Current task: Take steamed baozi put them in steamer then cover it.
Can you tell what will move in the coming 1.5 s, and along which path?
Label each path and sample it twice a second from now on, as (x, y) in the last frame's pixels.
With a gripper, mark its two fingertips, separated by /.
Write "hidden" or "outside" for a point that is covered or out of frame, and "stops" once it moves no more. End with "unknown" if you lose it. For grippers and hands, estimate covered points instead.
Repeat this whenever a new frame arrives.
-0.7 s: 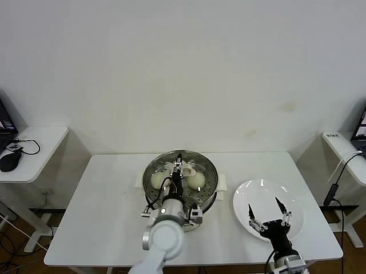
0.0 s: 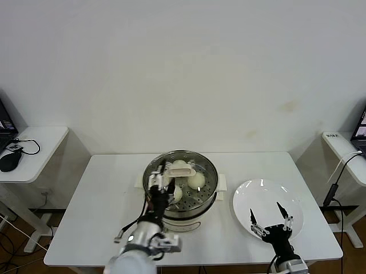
robot's left gripper: (165, 160)/(175, 178) (99, 171)/(127, 182) (77, 202)/(106, 203) (74, 213)/(102, 213)
robot's right gripper: (277, 203)/(251, 209) (275, 208)/(250, 214) (275, 215)/(250, 221) (270, 216)/(246, 223)

